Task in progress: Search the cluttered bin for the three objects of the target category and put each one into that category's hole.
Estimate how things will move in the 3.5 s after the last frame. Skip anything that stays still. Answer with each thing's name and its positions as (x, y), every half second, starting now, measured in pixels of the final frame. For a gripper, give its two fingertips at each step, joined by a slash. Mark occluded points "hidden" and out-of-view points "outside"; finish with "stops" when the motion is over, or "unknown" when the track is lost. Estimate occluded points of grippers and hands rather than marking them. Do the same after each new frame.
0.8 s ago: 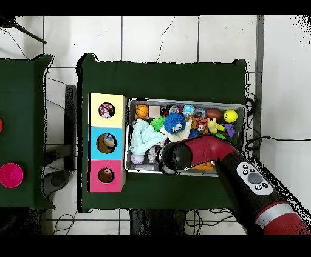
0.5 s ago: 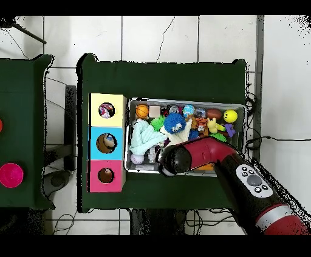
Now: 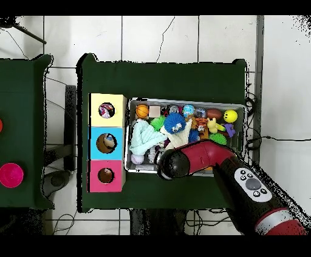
gripper: (162, 158)/(170, 160) (162, 159)/(171, 162) (165, 160)/(165, 160) (164, 160)/(164, 160) (161, 159)/(169, 161) (162, 159)/(171, 161) (164, 154)/(172, 157) (164, 152)/(172, 155)

